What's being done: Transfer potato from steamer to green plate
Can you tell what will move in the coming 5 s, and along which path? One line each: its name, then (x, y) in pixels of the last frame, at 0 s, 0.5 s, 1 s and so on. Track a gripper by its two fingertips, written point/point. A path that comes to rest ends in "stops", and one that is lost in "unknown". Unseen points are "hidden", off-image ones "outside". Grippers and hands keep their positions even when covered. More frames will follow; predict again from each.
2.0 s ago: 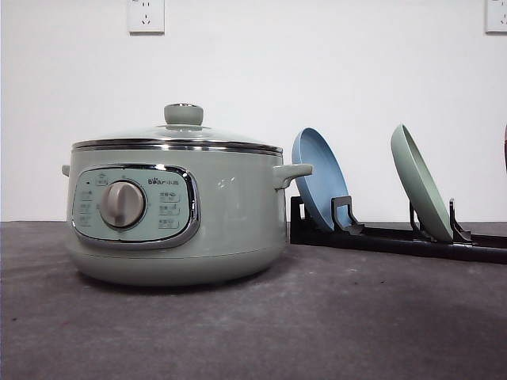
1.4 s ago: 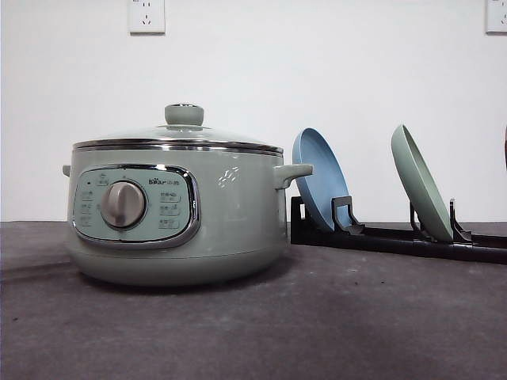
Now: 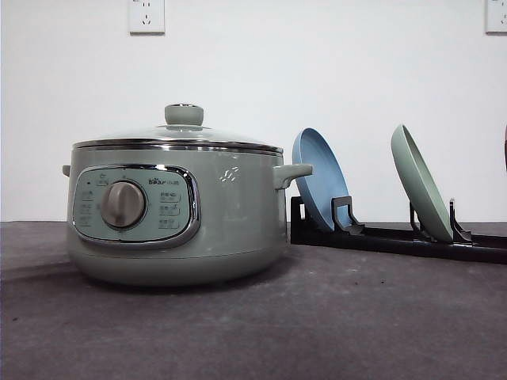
green plate: (422, 183) (422, 183) (422, 183) (422, 183) (422, 183) (429, 134) (437, 73) (444, 39) (445, 113) (443, 252) (434, 317)
right gripper: outside outside (366, 25)/(425, 65) (362, 97)/(418, 116) (382, 132)/(410, 139) outside outside outside (416, 127)/(432, 115) (414, 263)/(429, 247) (382, 330)/(410, 308)

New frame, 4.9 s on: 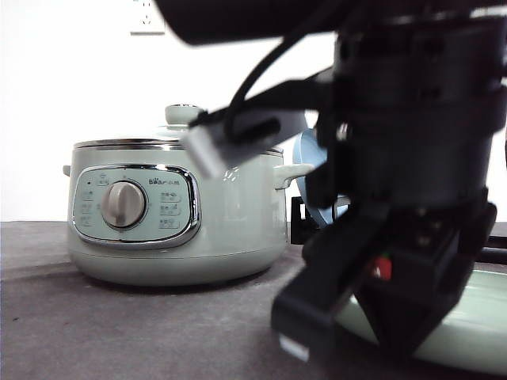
left gripper: outside outside outside outside outside outside (125, 69)/(187, 43) (155, 115)/(217, 103) (162, 124)/(212, 116) (165, 123)/(208, 116) (167, 123)/(204, 118)
right gripper: (398, 358)/(420, 334) (317, 220)/(371, 202) (364, 38)/(419, 36) outside outside outside outside outside outside outside outside

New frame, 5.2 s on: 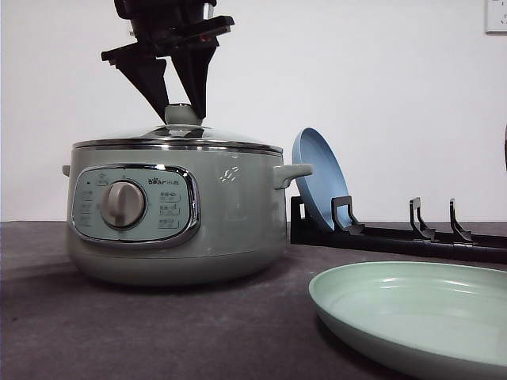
glass steamer lid: (179, 133) (176, 125) (159, 87) (117, 68) (36, 77) (13, 80) stops
left gripper: (168, 123)/(202, 119) (166, 114)/(199, 110) (148, 69)/(182, 65) (103, 45)/(130, 41) (17, 52)/(28, 50) outside outside outside outside outside outside
right gripper: outside outside outside outside outside (250, 0)/(286, 51) (209, 74)/(251, 106) (154, 176)/(204, 182) (159, 195)/(195, 202) (164, 199)/(187, 204) (188, 136)/(211, 137)

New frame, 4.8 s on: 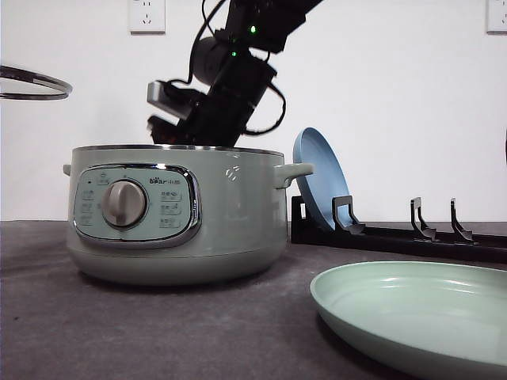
glass steamer lid: (12, 81) (12, 81) (12, 81) (12, 81) (12, 81) (12, 81) (12, 81) (36, 78) (96, 71) (154, 64) (161, 82)
orange-brown potato: hidden (260, 8) hidden hidden (450, 238) (458, 290) (458, 298) stops
left gripper: outside outside outside outside outside outside outside outside outside (139, 36)/(177, 36) (148, 53)/(187, 54)
right gripper: (162, 202)/(184, 206) (240, 6)/(265, 0) outside outside (413, 247)/(455, 234) (421, 288)/(462, 273) outside outside outside outside outside

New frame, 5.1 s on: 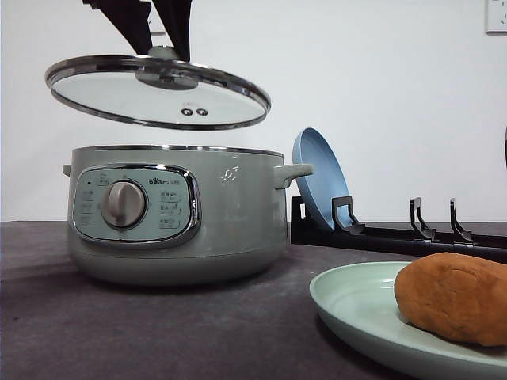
glass steamer lid: (158, 90) (170, 110) (174, 125) (179, 130) (182, 131) stops
left gripper: (147, 61)/(186, 63) (157, 83)/(195, 83) (163, 107)/(200, 106) (168, 118)/(202, 115) (171, 121)/(204, 117) (173, 123)/(206, 119) (170, 124)/(208, 118) outside outside outside outside

